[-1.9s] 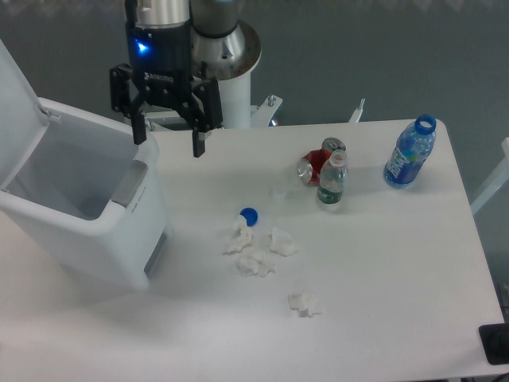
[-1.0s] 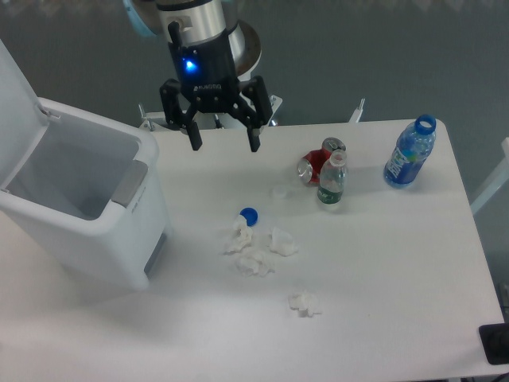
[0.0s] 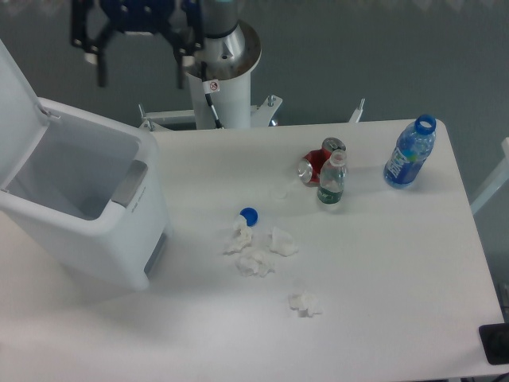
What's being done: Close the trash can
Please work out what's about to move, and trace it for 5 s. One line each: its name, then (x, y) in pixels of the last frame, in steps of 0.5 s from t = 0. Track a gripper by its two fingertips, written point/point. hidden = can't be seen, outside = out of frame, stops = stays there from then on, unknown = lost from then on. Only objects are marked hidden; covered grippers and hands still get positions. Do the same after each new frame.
gripper: (172, 87)/(101, 84) (73, 69)/outside (25, 47)/outside outside outside outside outside outside outside outside outside

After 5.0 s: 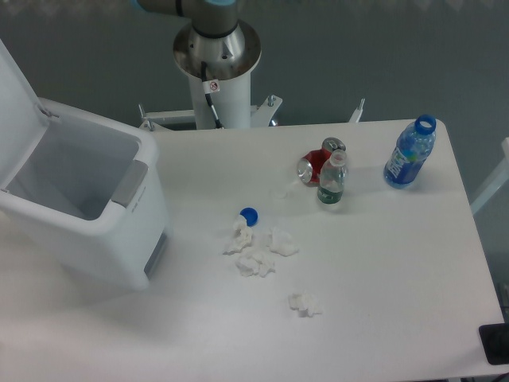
white trash can lid: (8, 116) (8, 116) (8, 116) (8, 116) (9, 116) (14, 118) (21, 124) (29, 130) (40, 139) (46, 144) (49, 147)
gripper: outside outside outside outside outside outside outside (23, 130)/outside (45, 138)/outside (58, 148)/(5, 130) (50, 157)/(22, 148)

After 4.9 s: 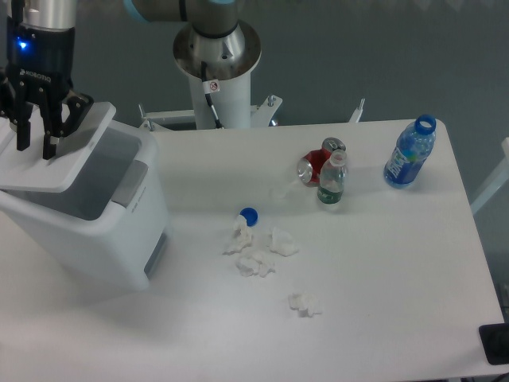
white trash can lid: (49, 146) (52, 149) (53, 150) (56, 154) (59, 156) (60, 158) (61, 159) stops
gripper: (49, 157)/(22, 147) (64, 155)/(37, 146) (74, 155)/(57, 150) (88, 159)/(73, 155) (98, 164)/(83, 159) (104, 167)/(90, 163) (108, 169)/(94, 165) (110, 170)/(96, 166) (112, 172)/(98, 168) stops

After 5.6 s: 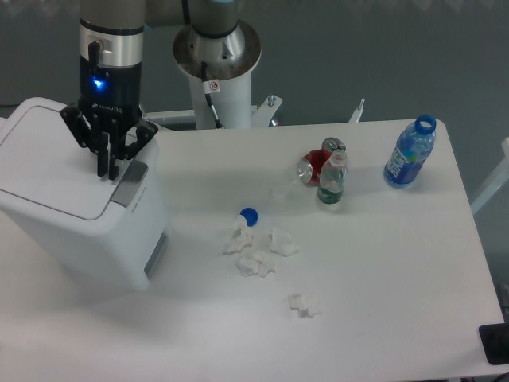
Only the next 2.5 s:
gripper: (115, 176)/(101, 173) (115, 177)/(101, 173) (117, 177)/(103, 174) (139, 148)/(78, 132) (220, 153)/(163, 142) (313, 166)/(261, 157)

